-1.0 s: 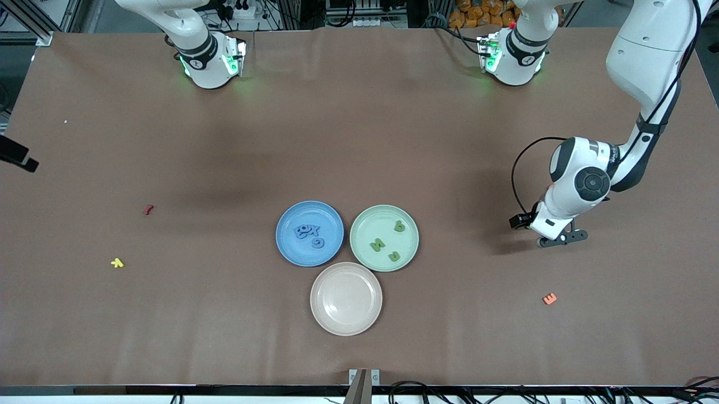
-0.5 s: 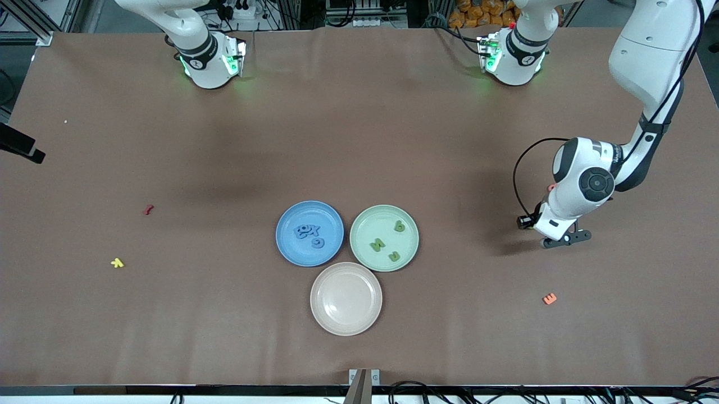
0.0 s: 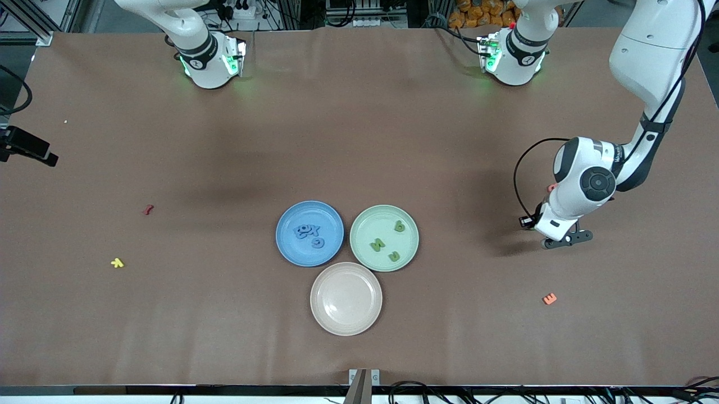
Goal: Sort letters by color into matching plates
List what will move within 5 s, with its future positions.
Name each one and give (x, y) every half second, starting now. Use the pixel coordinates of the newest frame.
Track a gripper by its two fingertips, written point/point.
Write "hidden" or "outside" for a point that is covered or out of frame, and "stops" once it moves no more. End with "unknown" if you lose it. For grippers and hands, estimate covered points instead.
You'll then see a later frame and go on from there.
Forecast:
robot's left gripper: (527, 227)/(536, 225) (513, 239)/(521, 236) (467, 241)/(474, 237) (424, 254)/(431, 249) (388, 244)/(395, 239) (374, 240)/(389, 230) (406, 250)/(433, 236) (458, 242)/(488, 231) (468, 220)/(498, 210) (487, 204)/(518, 195) (500, 209)/(533, 199)
robot's right gripper: (10, 157)/(54, 162) (15, 161)/(59, 164) (13, 162)/(58, 165) (21, 163)/(66, 165) (28, 163)/(71, 167) (19, 162)/(63, 167) stops

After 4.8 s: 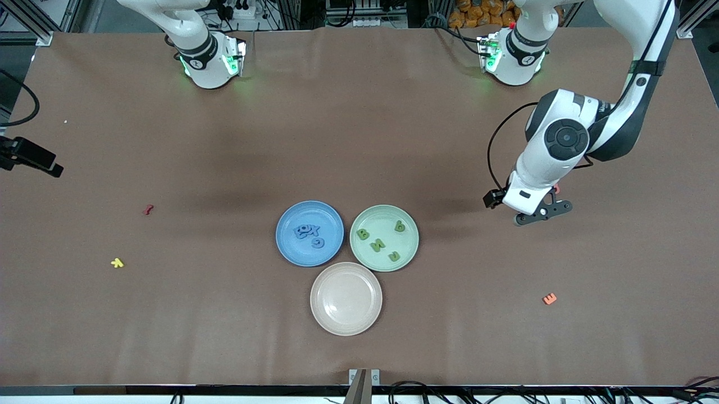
robot's left gripper: (493, 206)/(524, 197) (520, 207)/(556, 198) (579, 200)/(619, 190) (589, 195)/(631, 184) (574, 170)/(619, 166) (570, 160)/(616, 160) (572, 157)/(617, 156) (575, 157)/(620, 156) stops
robot's right gripper: (15, 166)/(59, 173) (13, 164)/(57, 171) (12, 162)/(55, 169) (16, 160)/(58, 167) (19, 158)/(62, 164) (19, 158)/(62, 164) (21, 158)/(64, 164) (29, 159)/(72, 164) stops

